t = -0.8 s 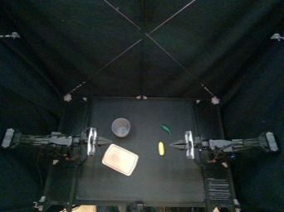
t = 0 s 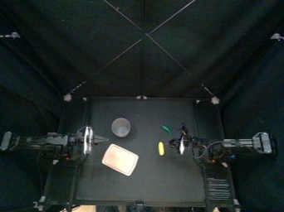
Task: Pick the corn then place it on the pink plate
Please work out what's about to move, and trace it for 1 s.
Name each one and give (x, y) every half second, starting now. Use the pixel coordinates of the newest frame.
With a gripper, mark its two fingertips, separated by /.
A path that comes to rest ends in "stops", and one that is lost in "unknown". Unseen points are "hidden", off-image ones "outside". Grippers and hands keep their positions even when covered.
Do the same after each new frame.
right gripper: (170, 145)/(170, 146) (162, 148)/(162, 150) (162, 151)/(162, 152)

